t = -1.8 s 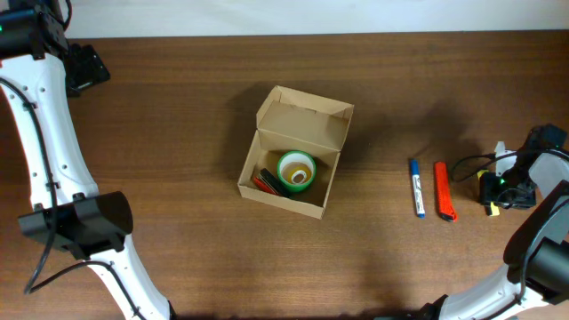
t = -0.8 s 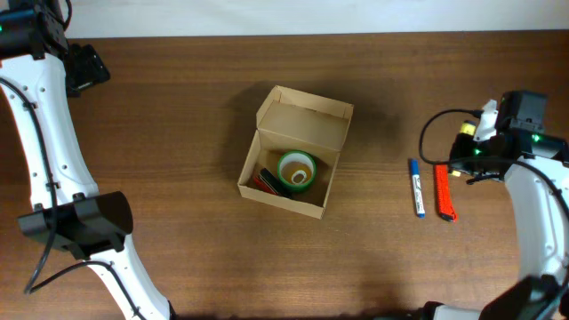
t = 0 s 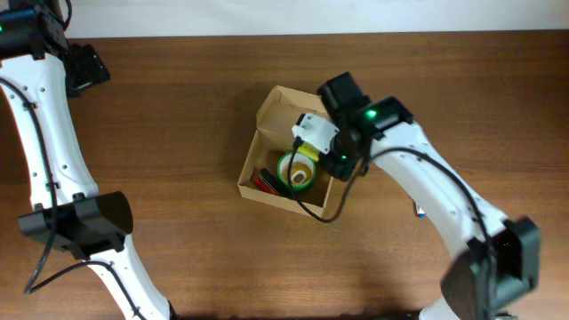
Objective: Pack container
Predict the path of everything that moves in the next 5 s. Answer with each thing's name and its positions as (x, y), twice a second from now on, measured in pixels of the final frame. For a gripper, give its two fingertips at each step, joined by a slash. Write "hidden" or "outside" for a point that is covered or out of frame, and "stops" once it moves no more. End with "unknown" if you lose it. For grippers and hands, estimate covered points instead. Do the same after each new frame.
yellow highlighter: (322, 159) (288, 178) (285, 184) (280, 191) stops
orange utility knife: hidden (444, 191) (444, 191) (444, 191) (444, 191) (444, 191) (444, 191) (443, 191) (445, 182) (454, 138) (351, 89)
robot's right gripper: (328, 162)/(329, 160) (294, 176)/(295, 174) (295, 188)/(295, 186) (289, 194)/(296, 172) (334, 98)/(343, 93) (455, 150)/(464, 150) (444, 200)/(468, 203) (431, 201)/(452, 202) (439, 199)/(445, 200) (445, 143)/(451, 143) (331, 107)/(335, 104)

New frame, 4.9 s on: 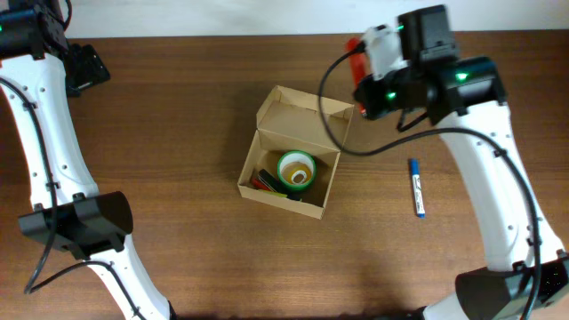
orange utility knife: (360, 77) (314, 138) (289, 180) (291, 189) (289, 191) stops
blue and white marker: (417, 188) (417, 188) (417, 188) (417, 188) (417, 188) (417, 188) (417, 188) (417, 188) (417, 188) (384, 160) (351, 133)
robot's right gripper: (354, 96)/(359, 93) (292, 168)/(294, 163) (291, 184)/(293, 179) (295, 194)/(297, 189) (286, 187)/(302, 156) (398, 111)/(410, 109) (421, 181)/(452, 178) (402, 188)/(422, 184) (404, 189)/(420, 186) (407, 181)/(408, 181) (373, 118)/(373, 118)

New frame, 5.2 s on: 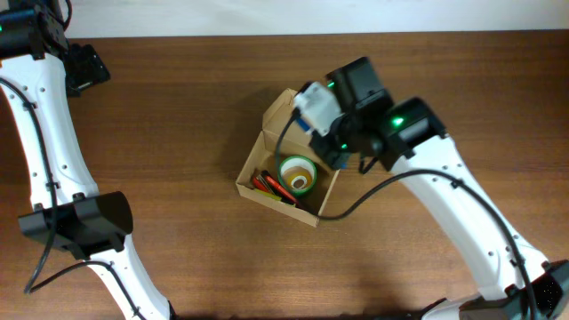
blue and white marker: (320, 142) (294, 164) (291, 184) (292, 194) (293, 198) (293, 198) (293, 198) (293, 198) (294, 195) stops
cardboard box with hinged lid: (299, 157) (299, 157) (299, 157) (299, 159) (300, 159) (300, 159) (299, 158) (297, 157) (289, 154) stops
robot's left gripper: (44, 103)/(94, 81) (44, 103)/(94, 81) (44, 103)/(94, 81) (44, 103)/(94, 81) (44, 103)/(94, 81) (48, 100)/(97, 78) (155, 87)/(197, 87) (175, 86)/(215, 89) (175, 85)/(215, 89) (172, 82)/(213, 86) (195, 126)/(222, 119)
robot's right gripper: (317, 138)/(317, 137) (283, 162)/(283, 162) (289, 184)/(289, 183) (282, 203)/(294, 172) (312, 116)/(312, 116) (412, 111)/(412, 111) (380, 156)/(380, 156) (348, 167)/(348, 167) (339, 128)/(339, 128) (335, 122)/(335, 122) (347, 123)/(347, 123)

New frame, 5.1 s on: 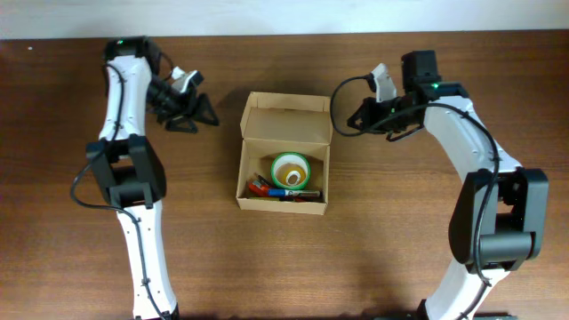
cardboard box with hinged lid: (284, 153) (284, 153) (284, 153) (284, 153) (284, 153) (284, 148) (284, 143) (284, 151) (284, 169) (282, 176) (282, 176)
robot's left gripper: (200, 129)/(218, 122) (201, 110)/(201, 110) (225, 100)/(225, 100) (247, 113)/(247, 113) (252, 121)/(252, 121) (262, 117)/(262, 117) (258, 95)/(258, 95) (276, 89)/(276, 89) (262, 83)/(262, 83) (241, 133)/(241, 133) (262, 178)/(262, 178)
robot's right gripper: (350, 122)/(350, 122) (352, 121)/(352, 121) (340, 119)/(340, 119) (339, 124)/(339, 124) (337, 126)/(337, 126) (320, 121)/(320, 121) (325, 102)/(325, 102) (327, 103)/(327, 103) (319, 121)/(319, 121) (321, 146)/(321, 146) (323, 183)/(323, 183)

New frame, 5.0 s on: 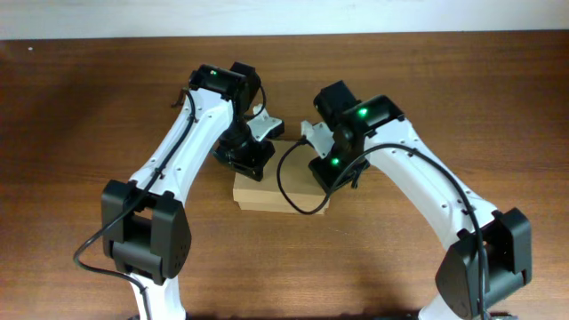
robot's left gripper: (261, 179)/(261, 179) (260, 186)/(260, 186) (227, 99)/(227, 99) (106, 87)/(155, 85) (105, 87)/(156, 85) (105, 86)/(155, 85) (105, 86)/(155, 85) (105, 86)/(155, 85) (105, 86)/(155, 85) (105, 86)/(155, 85) (90, 65)/(146, 62)
robot's right gripper: (322, 185)/(322, 185) (317, 188)/(317, 188) (375, 106)/(375, 106) (433, 97)/(451, 98) (419, 97)/(465, 98) (423, 73)/(471, 73) (438, 145)/(501, 139) (411, 191)/(462, 187) (402, 195)/(450, 191) stops

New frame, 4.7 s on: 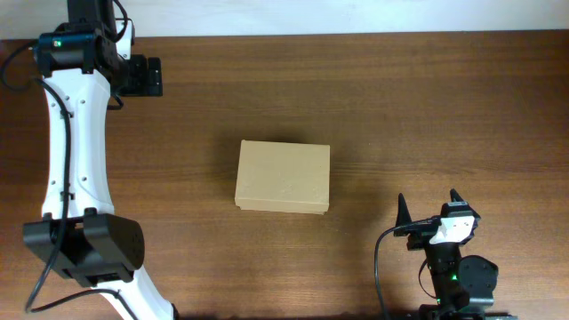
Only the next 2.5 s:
robot's left gripper: (105, 86)/(155, 85) (110, 121)/(165, 119) (144, 192)/(193, 195) (147, 197)/(194, 198) stops

